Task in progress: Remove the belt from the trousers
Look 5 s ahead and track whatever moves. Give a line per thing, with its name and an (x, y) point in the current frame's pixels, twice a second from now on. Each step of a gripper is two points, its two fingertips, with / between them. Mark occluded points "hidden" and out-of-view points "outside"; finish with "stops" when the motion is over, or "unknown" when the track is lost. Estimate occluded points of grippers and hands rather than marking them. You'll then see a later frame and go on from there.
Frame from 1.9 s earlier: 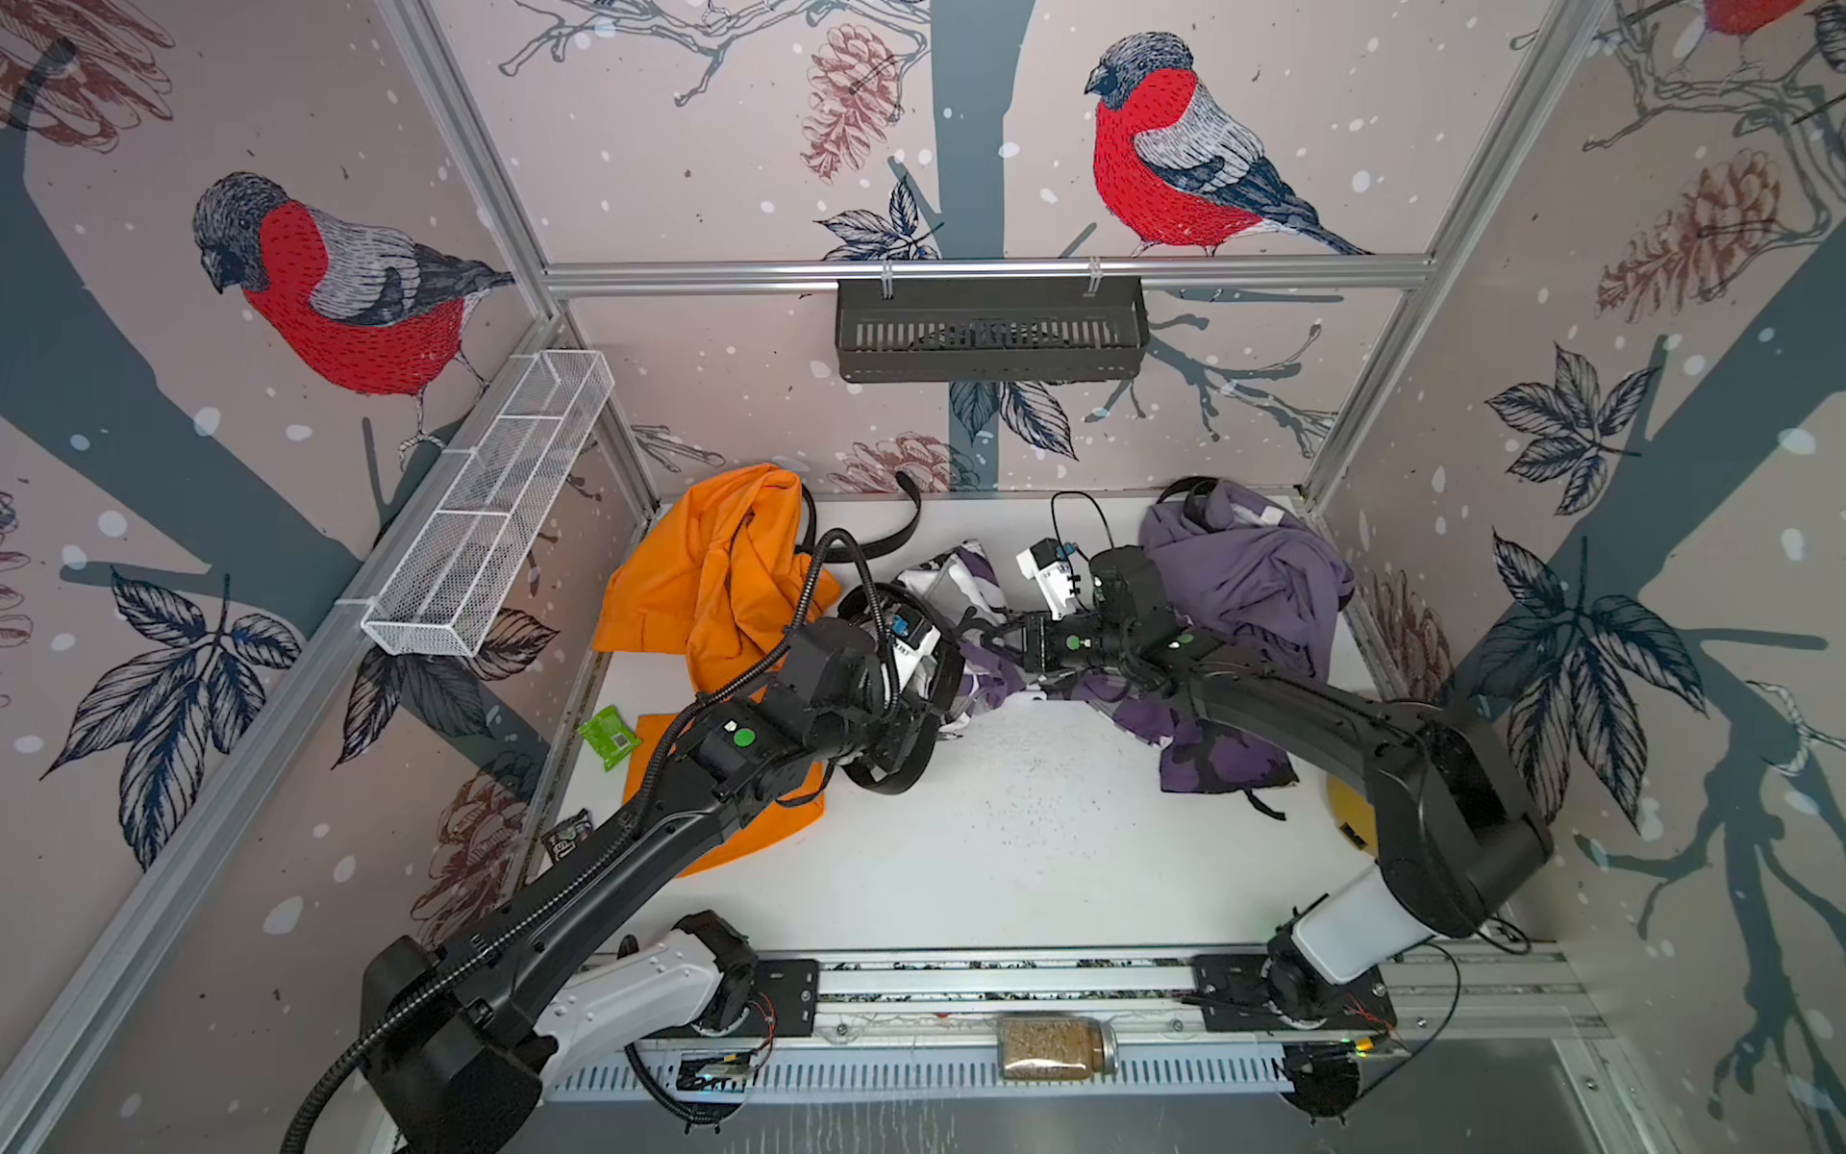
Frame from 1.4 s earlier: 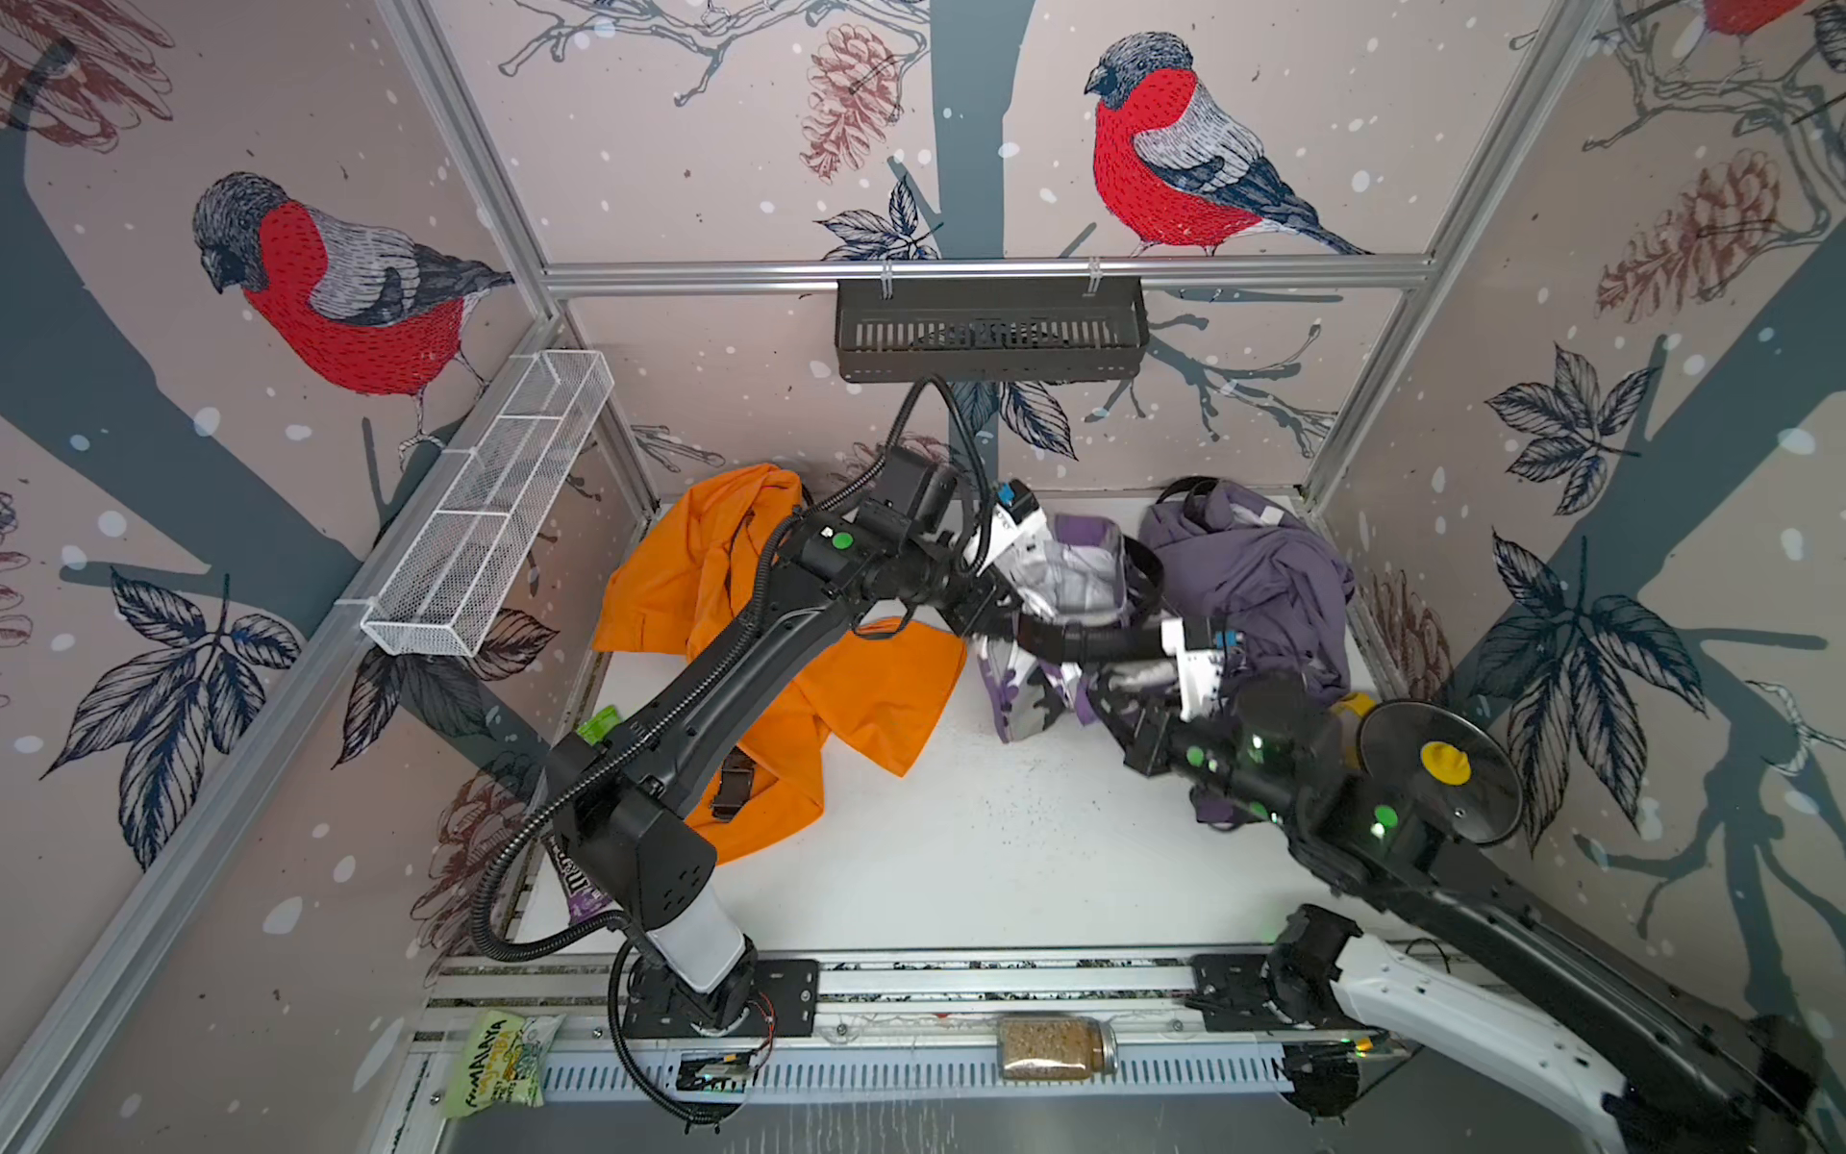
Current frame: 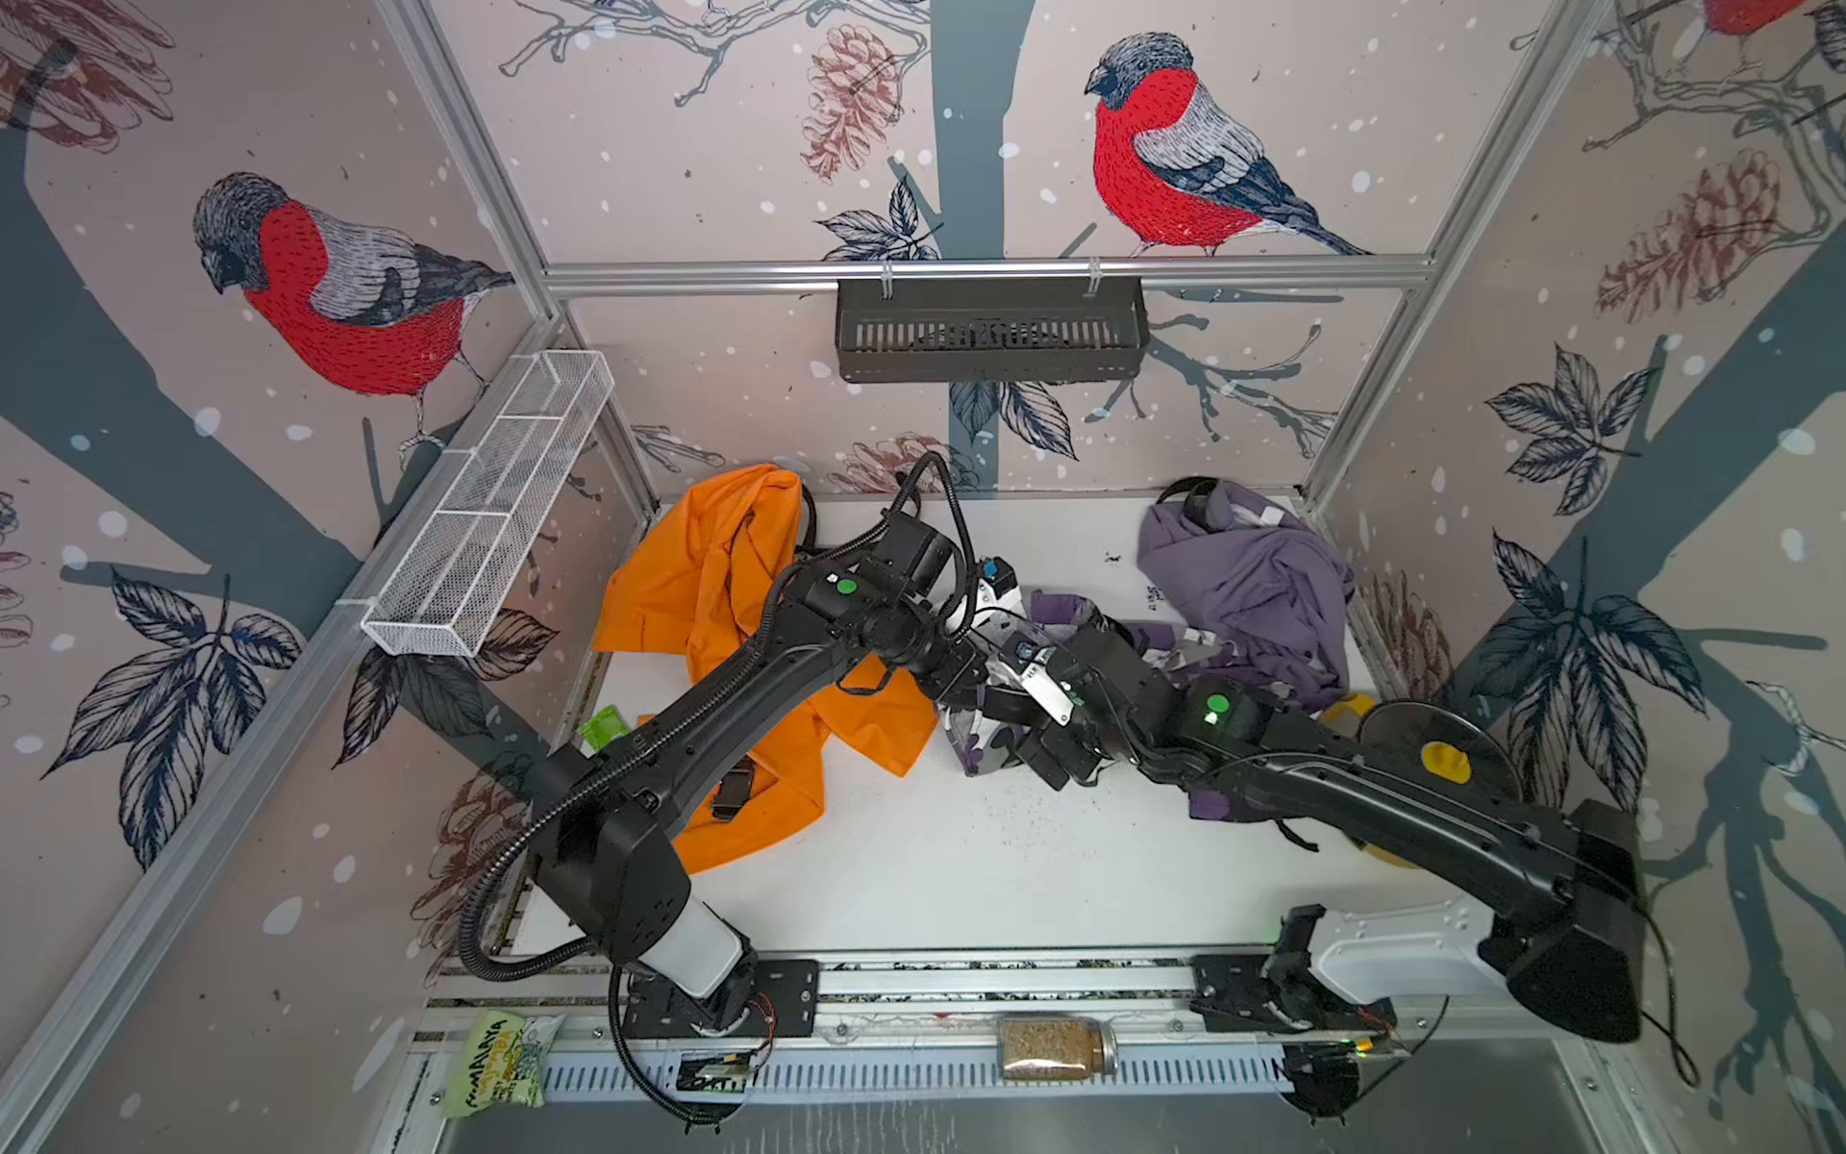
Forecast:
black belt: (1010, 675) (1010, 668) (996, 646) (983, 626) (995, 635) (991, 642) (985, 653) (978, 644) (996, 630) (1023, 625) (1029, 630)
purple camouflage trousers: (1119, 710) (1112, 710) (1106, 713) (1107, 725) (1107, 738) (1095, 749) (1087, 761) (1083, 755) (1080, 741) stops
robot's left gripper: (982, 674)/(986, 678) (973, 677)/(976, 682) (931, 602)/(977, 650) (875, 633)/(944, 675) (947, 665)/(996, 690) (917, 669)/(921, 670) (933, 685)/(936, 687) (922, 681)/(925, 683) (880, 674)/(883, 674) (889, 600)/(965, 638) (968, 583)/(1035, 630)
robot's right gripper: (1020, 742)/(1069, 678) (1001, 730)/(1029, 668) (1020, 690)/(1037, 658) (1043, 668)/(1063, 640) (1028, 676)/(1047, 649) (1036, 705)/(1054, 681) (1017, 717)/(1052, 657) (1031, 702)/(1049, 671) (1071, 664)/(1089, 636) (1066, 640)/(1085, 612) (1054, 653)/(1071, 622)

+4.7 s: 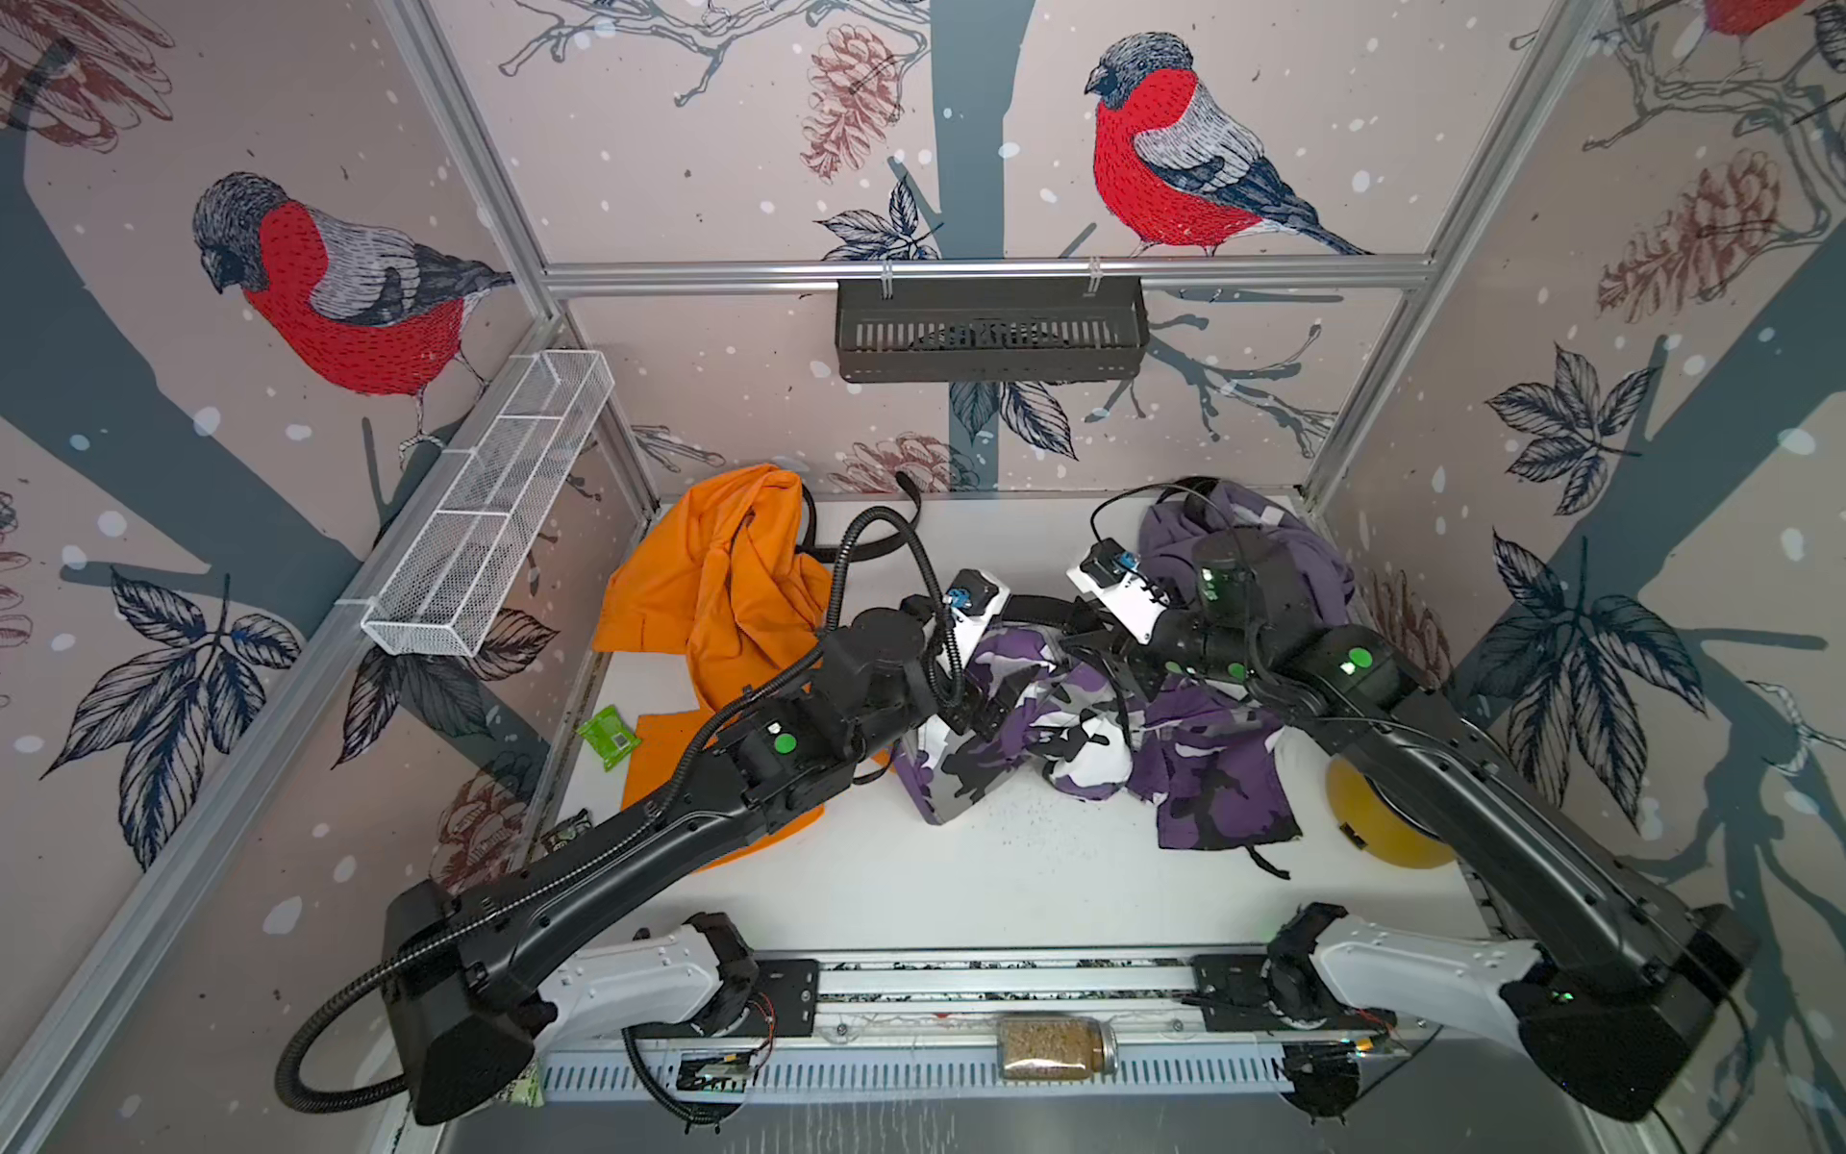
black belt: (1033, 626) (1027, 633) (1027, 643) (1033, 658) (1033, 674) (1032, 691) (1027, 699) (1027, 705) (1026, 707) stops
purple camouflage trousers: (1090, 736) (1090, 739) (1090, 743) (1091, 748) (1092, 761) (1090, 777) stops
robot's left gripper: (966, 607)/(1034, 666) (938, 618)/(998, 652) (928, 610)/(997, 662) (976, 605)/(1020, 650) (994, 633)/(999, 637) (982, 654)/(987, 658) (976, 662)/(981, 666) (976, 667)/(981, 671) stops
robot's right gripper: (1063, 643)/(1080, 613) (1060, 653)/(1077, 622) (1039, 666)/(1054, 635) (1023, 676)/(1037, 645) (1023, 682)/(1036, 651) (999, 729)/(1022, 664) (978, 711)/(1007, 643) (976, 684)/(993, 648) (976, 699)/(1000, 648) (969, 697)/(996, 649) (974, 692)/(992, 661)

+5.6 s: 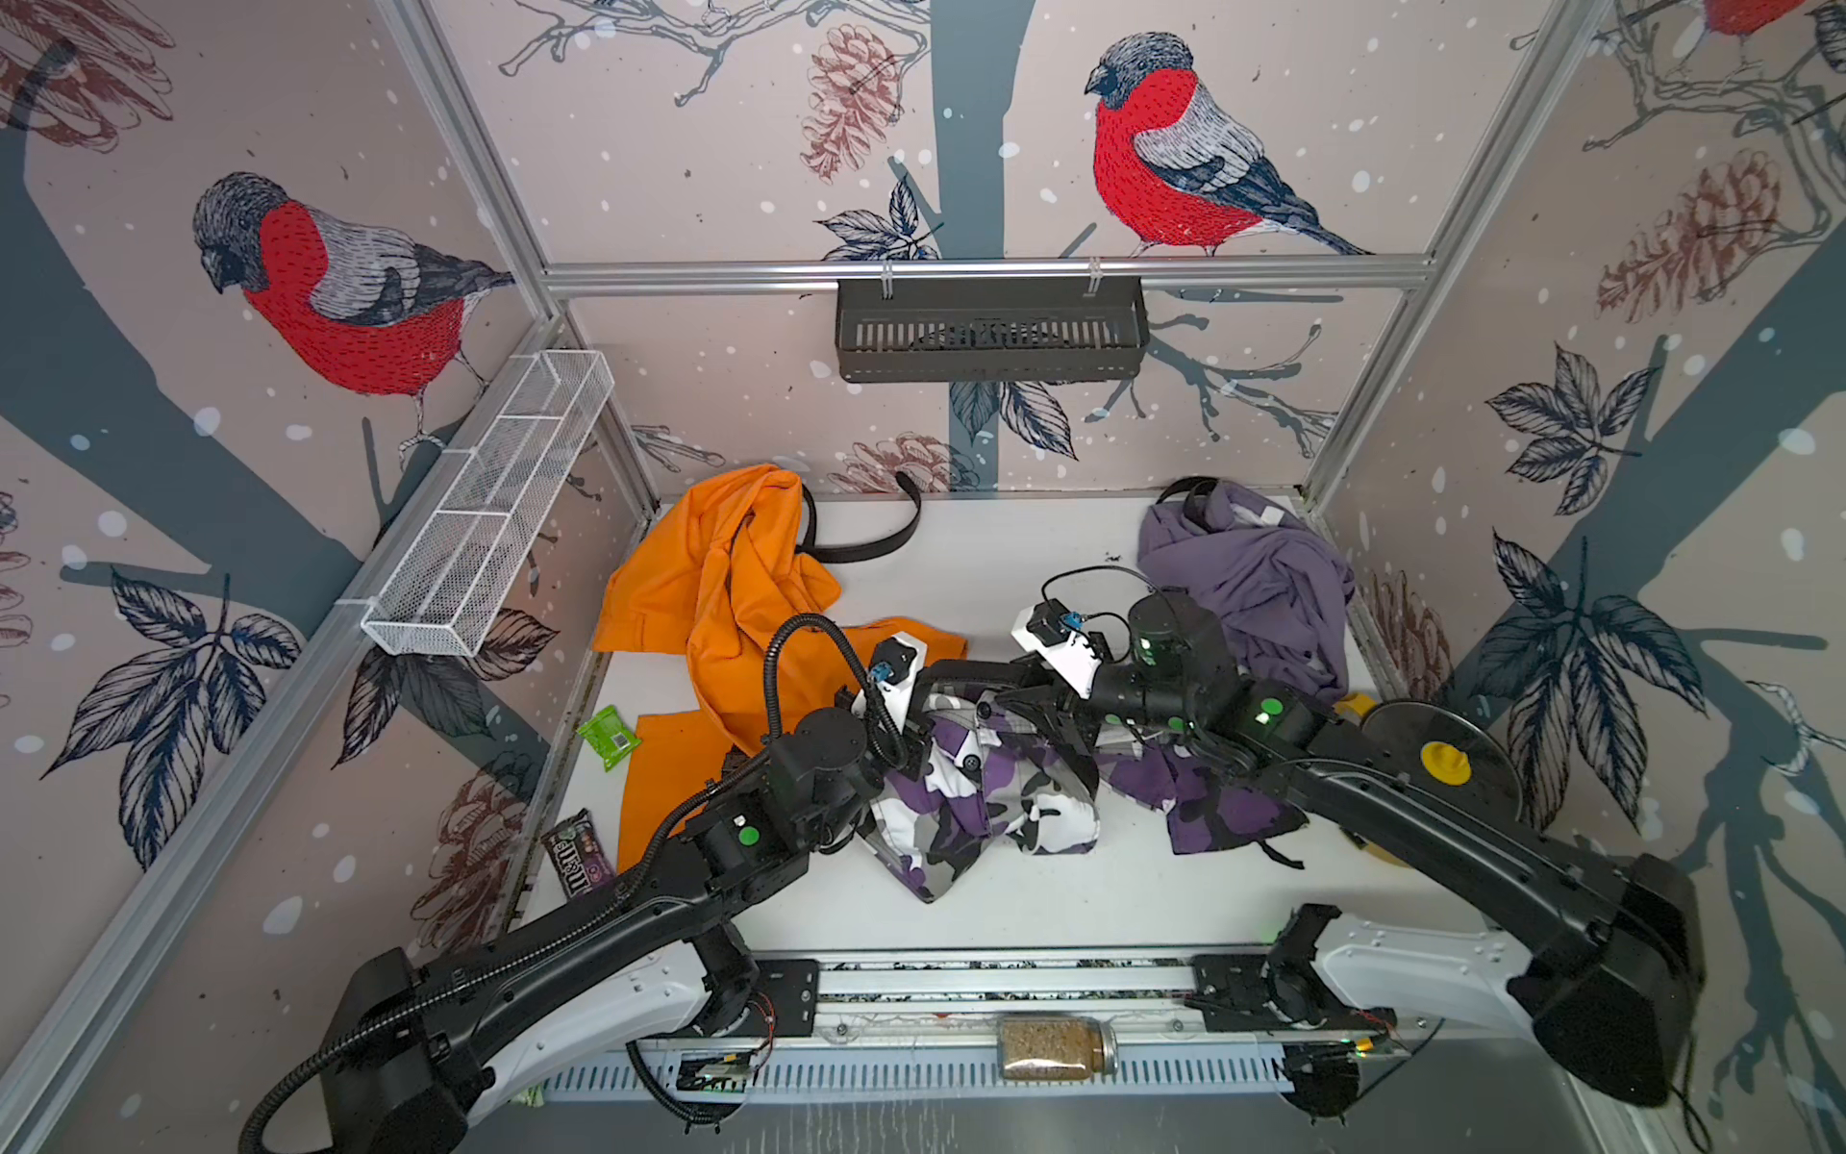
black belt: (992, 687) (952, 669) (962, 640) (976, 610) (975, 610) (947, 611) (937, 610) (951, 597) (975, 598) (998, 606) (977, 621)
purple camouflage trousers: (1076, 785) (1035, 776) (1039, 763) stops
robot's left gripper: (923, 669)/(928, 671) (857, 653)/(861, 655) (832, 627)/(885, 638) (908, 557)/(982, 608) (942, 571)/(946, 574) (812, 598)/(818, 598) (772, 617)/(776, 616) (774, 597)/(844, 594) (935, 569)/(1008, 606) (1026, 591)/(1079, 624) (991, 583)/(996, 585)
robot's right gripper: (1003, 695)/(1016, 667) (1011, 689)/(1022, 660) (1026, 636)/(1042, 610) (1017, 638)/(1032, 608) (1017, 651)/(1032, 623) (1031, 642)/(1046, 616) (1087, 620)/(1105, 597) (1082, 588)/(1100, 568) (1071, 558)/(1089, 540) (1065, 552)/(1082, 537) (1105, 585)/(1162, 545)

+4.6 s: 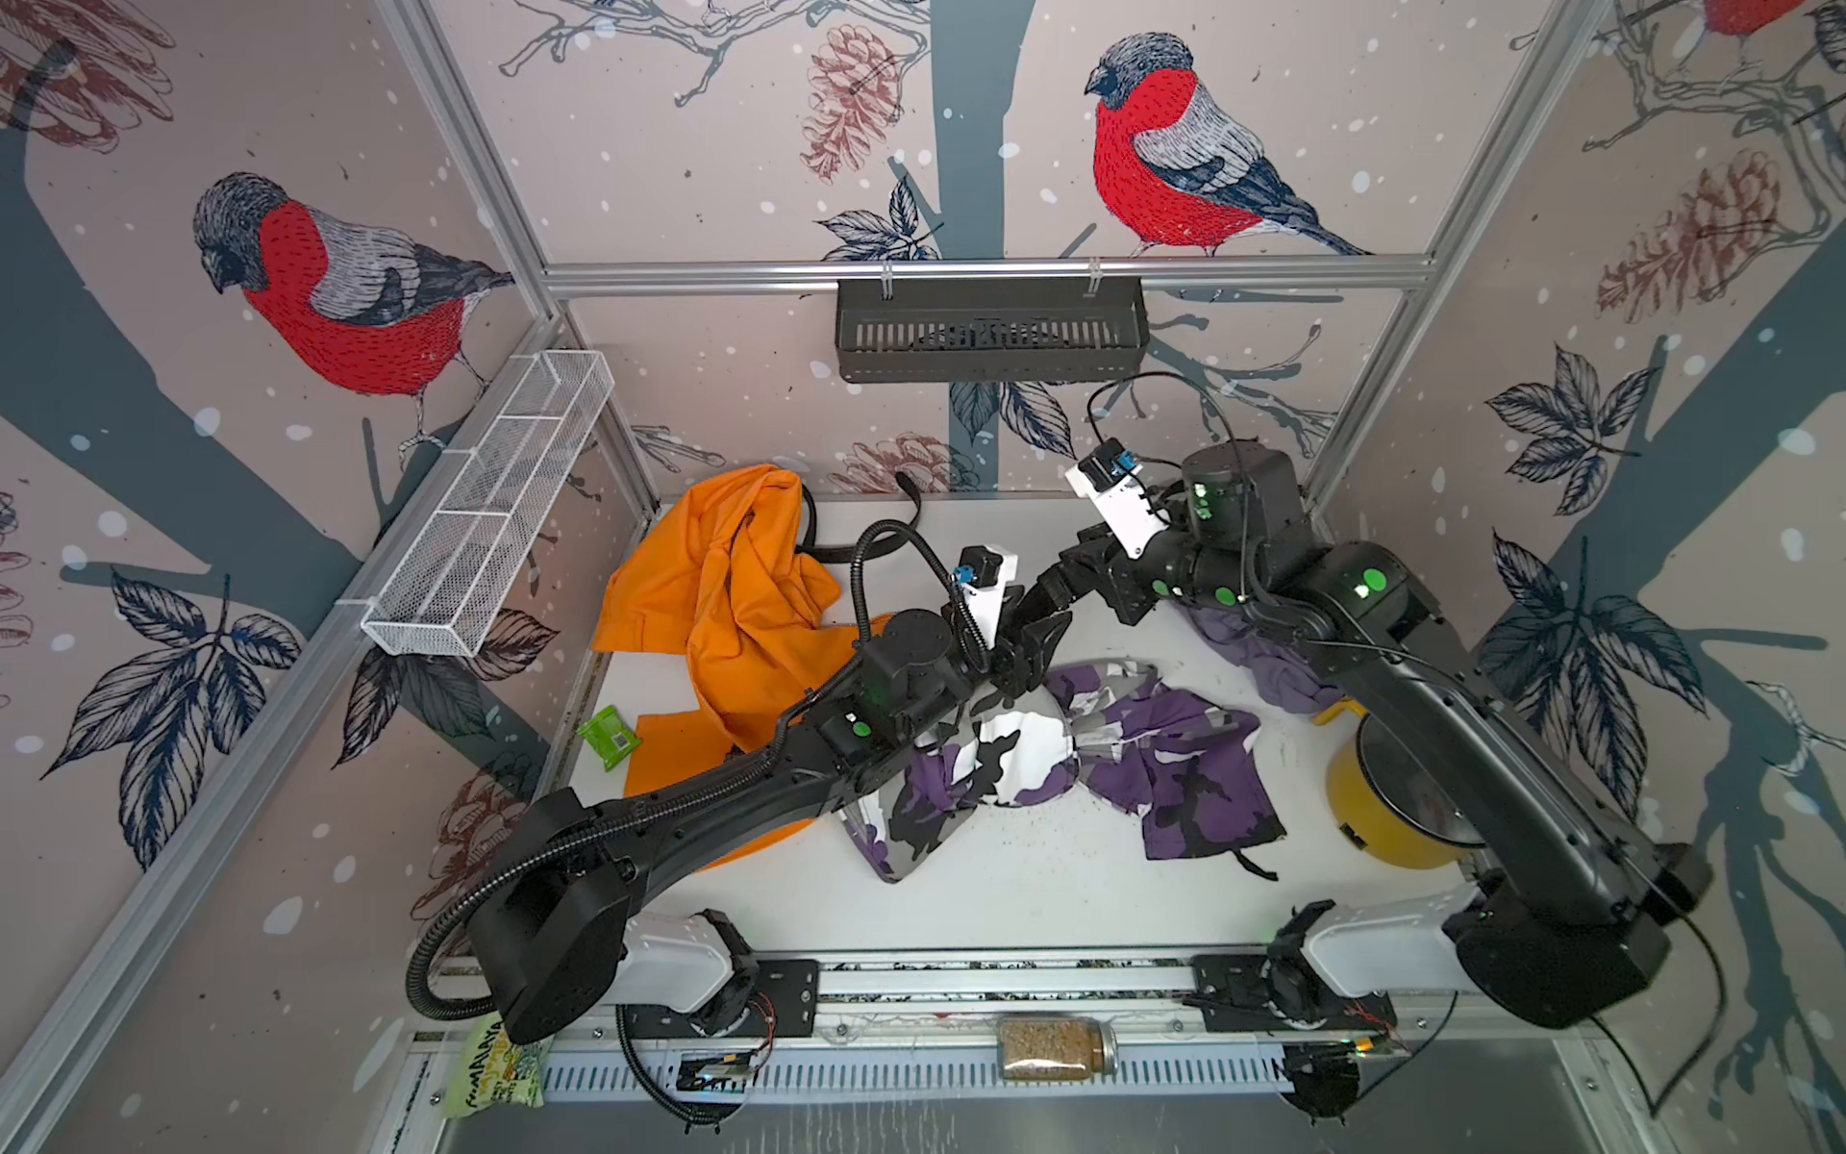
black belt: (998, 606) (974, 623) (966, 608) (966, 577) (950, 525) (952, 605) (974, 641) (987, 671) (1021, 664) (1019, 670) (984, 666)
purple camouflage trousers: (1050, 756) (1048, 758) (1046, 747) (1044, 730) (1164, 669) (1194, 695) (1199, 703) stops
robot's left gripper: (1027, 591)/(1069, 616) (979, 582)/(984, 585) (967, 592)/(971, 595) (952, 508)/(957, 510) (793, 472)/(799, 473) (730, 584)/(735, 583) (765, 628)/(770, 626) (744, 682)/(799, 649) (974, 639)/(1026, 668) (1045, 696)/(1059, 710) (922, 656)/(926, 659)
robot's right gripper: (1061, 556)/(1076, 541) (1107, 598)/(1163, 558) (1004, 735)/(1037, 695) (1036, 614)/(1038, 613) (1177, 541)/(1178, 540) (1230, 624)/(1232, 624) (1261, 639)/(1263, 639) (1199, 630)/(1201, 630) (1170, 619)/(1173, 619) (1166, 613)/(1168, 613) (1207, 655)/(1209, 654)

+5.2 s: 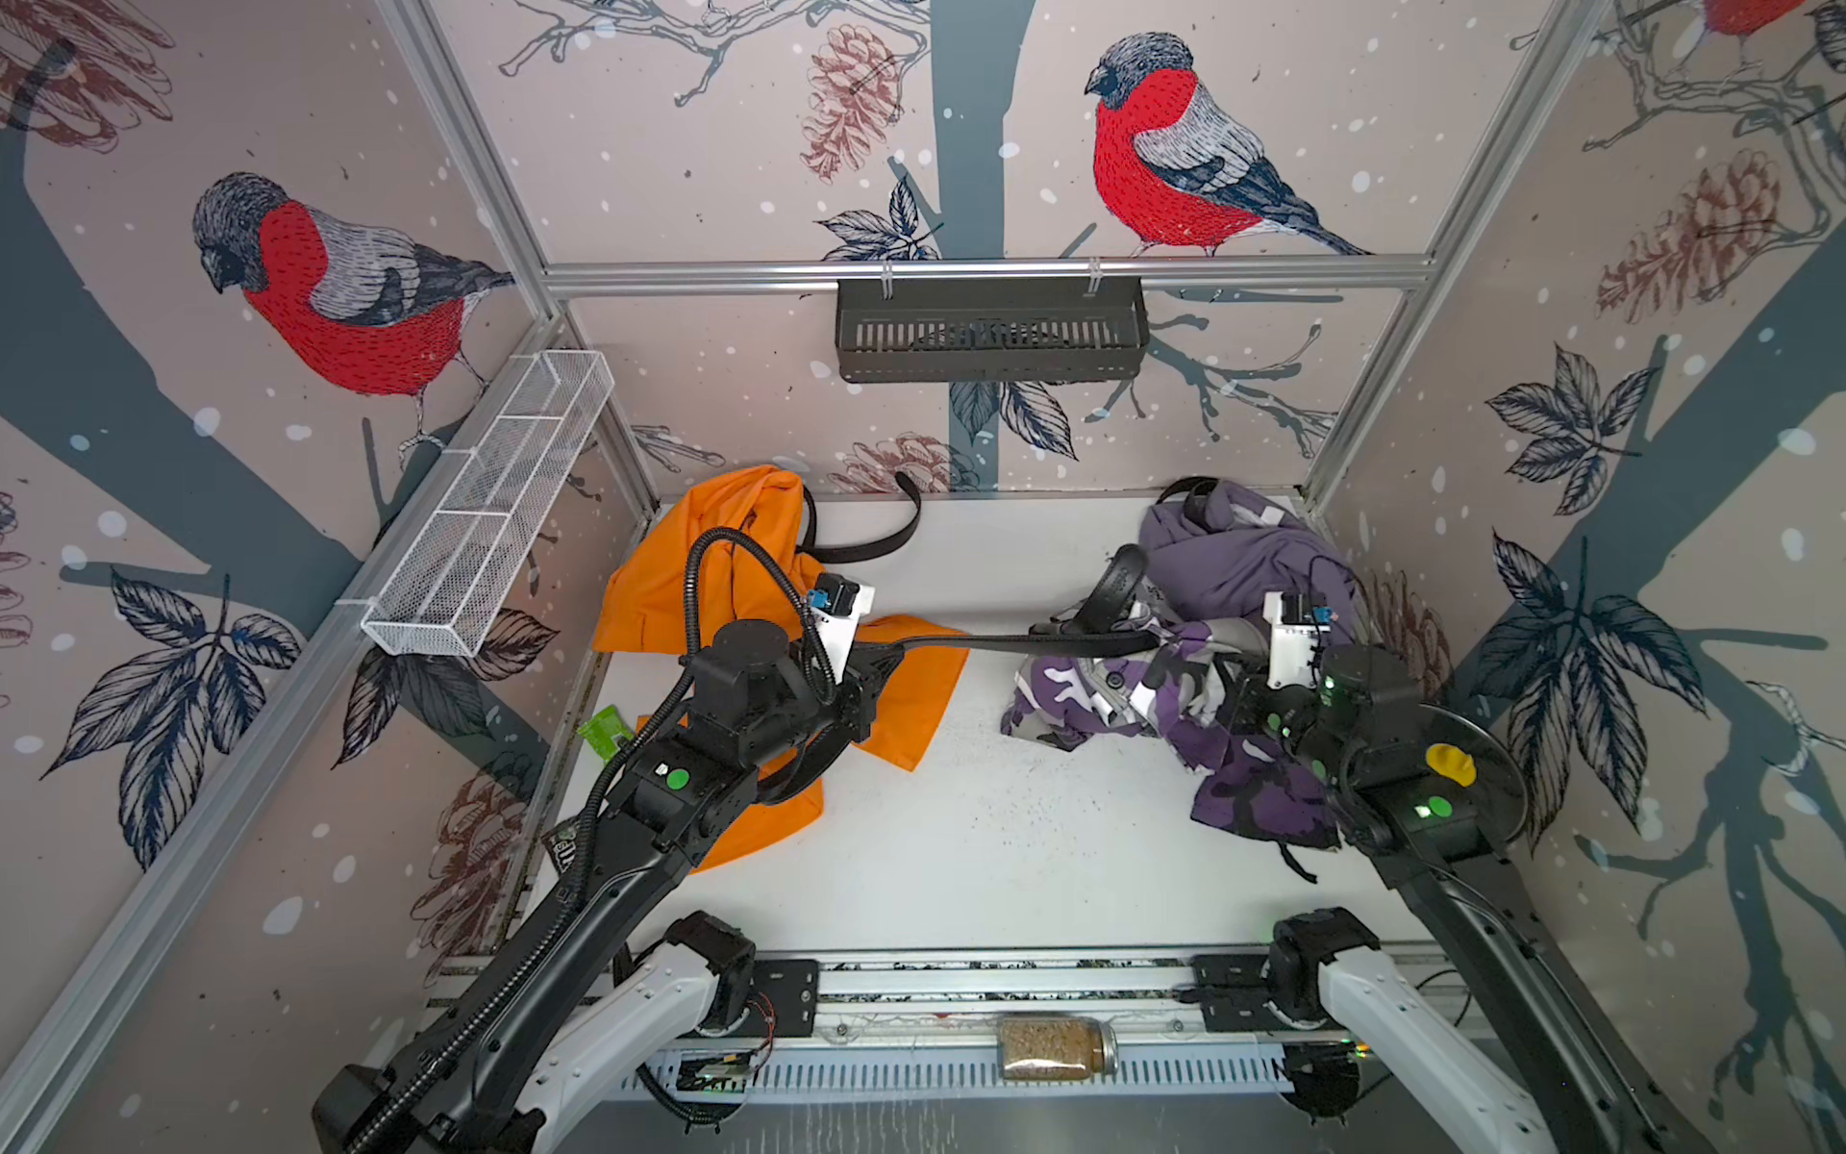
black belt: (966, 658) (952, 658) (932, 692) (932, 692) (932, 692) (923, 690) (932, 672) (940, 655) (946, 765) (946, 779) (932, 788)
purple camouflage trousers: (1186, 718) (1186, 721) (1151, 713) (1154, 727) (1154, 727) (1157, 736) (1155, 714) (1154, 692) (1159, 687) (1159, 690) (1159, 710)
robot's left gripper: (892, 646)/(896, 649) (865, 646)/(870, 649) (886, 680)/(890, 682) (871, 684)/(876, 687) (871, 684)/(876, 687) (858, 679)/(863, 682) (823, 662)/(828, 665) (834, 663)/(840, 666) (885, 620)/(952, 663) (1036, 655)/(1097, 708) (1030, 708)/(1034, 712)
robot's right gripper: (1222, 655)/(1224, 655) (1224, 661)/(1226, 661) (1099, 766)/(1131, 763) (1144, 649)/(1202, 659) (1061, 674)/(1110, 657) (1097, 669)/(1104, 666) (1169, 598)/(1175, 598) (1177, 596)/(1181, 596) (1178, 555)/(1182, 555) (1162, 561)/(1167, 561) (1140, 631)/(1166, 632)

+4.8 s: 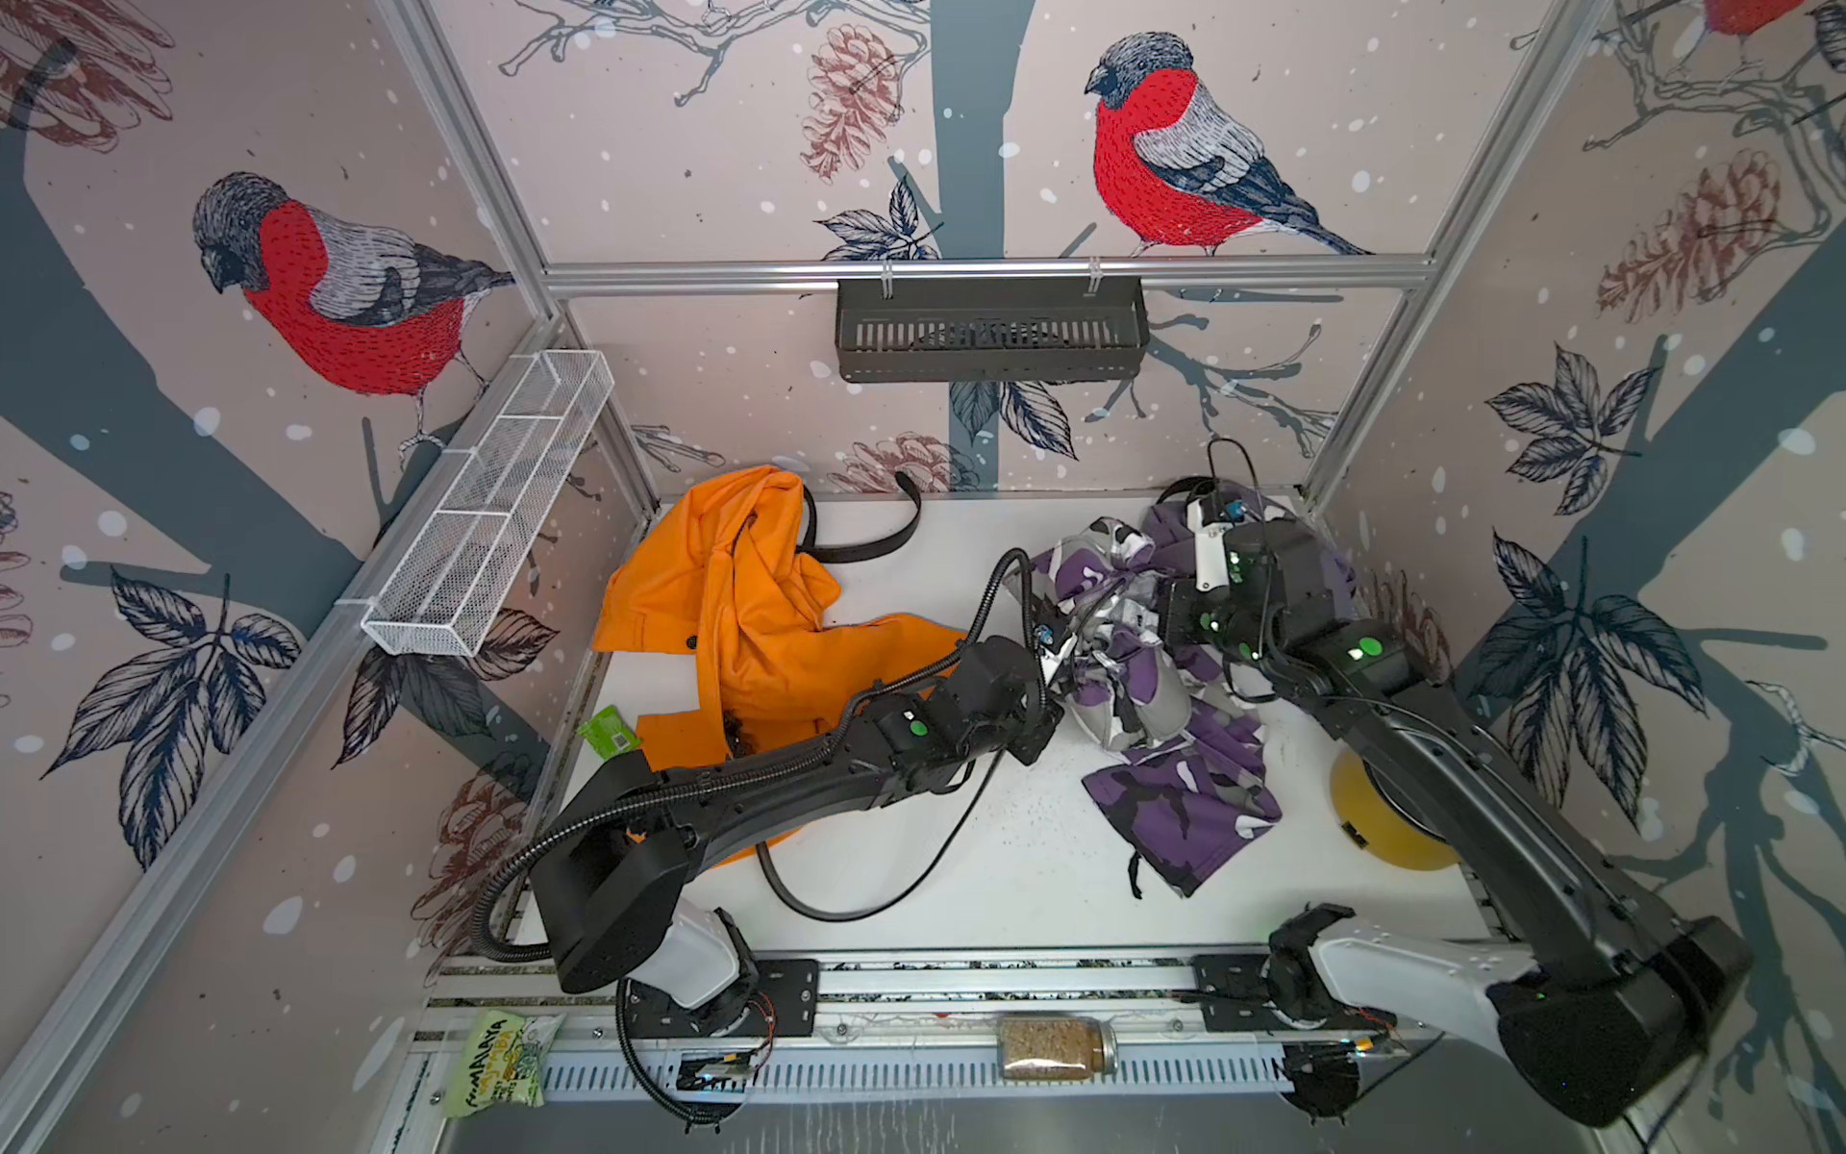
black belt: (937, 785) (923, 793) (903, 788) (884, 776) (875, 764) (869, 752) (864, 741) (834, 679) (816, 615) (839, 603) (859, 612)
purple camouflage trousers: (1162, 698) (1154, 727) (1142, 724) (1128, 727) (1120, 729) (1115, 730) (1109, 732) (1131, 713) (1142, 692) (1103, 697) (1070, 707)
robot's left gripper: (1048, 693)/(1051, 696) (1037, 714)/(1041, 718) (1008, 701)/(1013, 706) (951, 699)/(955, 704) (926, 677)/(931, 682) (922, 632)/(927, 636) (930, 628)/(935, 632) (829, 572)/(835, 574) (717, 505)/(725, 505) (839, 288)/(846, 290) (881, 422)/(895, 426)
robot's right gripper: (1161, 587)/(1165, 587) (1096, 639)/(1140, 639) (1107, 627)/(1139, 624) (1138, 604)/(1170, 603) (1155, 550)/(1222, 545) (1074, 745)/(1127, 726) (1052, 704)/(1077, 699) (1166, 622)/(1168, 622) (1172, 604)/(1175, 604) (931, 581)/(933, 581) (1001, 618)/(1054, 608)

